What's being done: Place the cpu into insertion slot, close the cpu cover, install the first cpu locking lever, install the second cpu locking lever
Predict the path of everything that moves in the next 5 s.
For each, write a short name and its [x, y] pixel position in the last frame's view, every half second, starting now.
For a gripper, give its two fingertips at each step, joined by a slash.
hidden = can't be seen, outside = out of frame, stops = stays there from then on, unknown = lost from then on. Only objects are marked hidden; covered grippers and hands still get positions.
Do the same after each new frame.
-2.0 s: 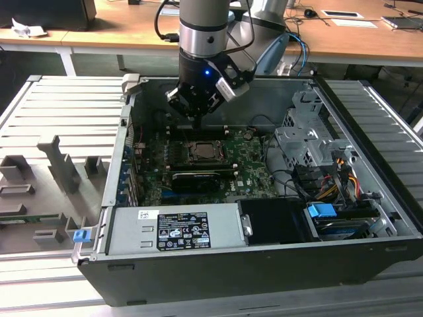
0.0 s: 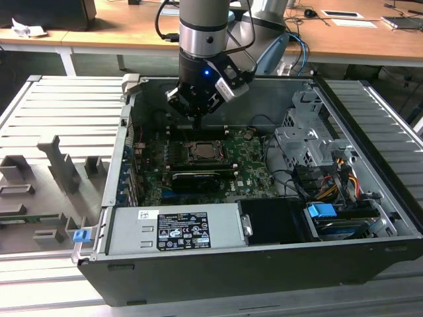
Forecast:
gripper: [196, 130]/[195, 130] [196, 130]/[195, 130] [196, 130]/[195, 130] [196, 130]/[195, 130] [196, 130]/[195, 130] [196, 130]/[195, 130] [196, 130]/[196, 130] [196, 130]/[195, 130] [188, 130]/[187, 130] [186, 131]/[186, 131] [176, 131]/[176, 131]

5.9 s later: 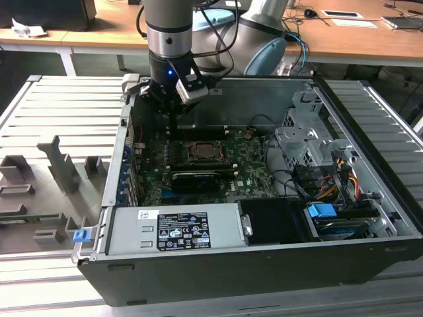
first metal CPU locking lever: [186, 137] [186, 137] [186, 137] [188, 135] [193, 134] [200, 136] stops
gripper: [172, 128]/[172, 128] [172, 128]/[172, 128] [173, 128]/[173, 128] [178, 128]/[178, 128] [192, 128]/[192, 128] [200, 128]/[200, 128] [200, 131]/[200, 131] [201, 133]/[201, 133] stops

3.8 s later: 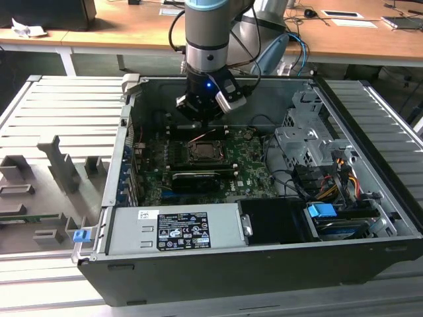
gripper: [204, 133]/[203, 133] [204, 134]/[204, 134] [204, 133]/[203, 133] [204, 134]/[204, 134] [207, 136]/[207, 136] [208, 137]/[208, 137] [208, 139]/[208, 139] [208, 141]/[208, 141] [209, 141]/[208, 141] [209, 140]/[208, 140] [209, 135]/[209, 135]

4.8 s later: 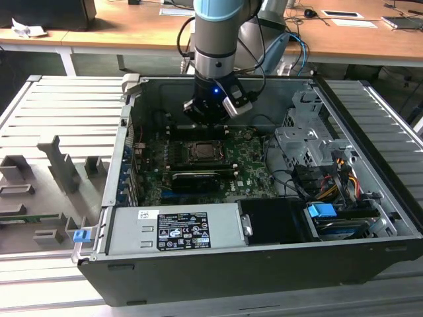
gripper: [209, 137]/[209, 137] [209, 136]/[209, 136] [209, 136]/[209, 136] [209, 137]/[209, 137] [210, 138]/[209, 138] [210, 138]/[210, 138] [210, 131]/[210, 131] [211, 129]/[211, 129] [211, 135]/[211, 135] [210, 139]/[210, 139] [211, 148]/[211, 148]

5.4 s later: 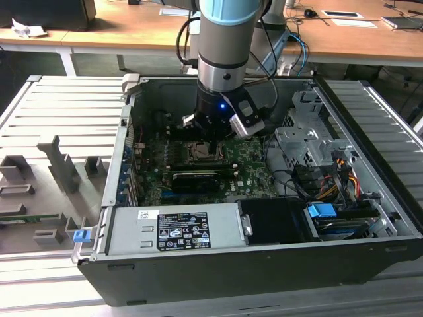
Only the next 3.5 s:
gripper: [212, 154]/[211, 154] [209, 155]/[209, 155] [203, 157]/[203, 157] [195, 161]/[195, 161] [192, 160]/[192, 160] [192, 161]/[191, 161] [190, 164]/[190, 164] [190, 164]/[189, 164]

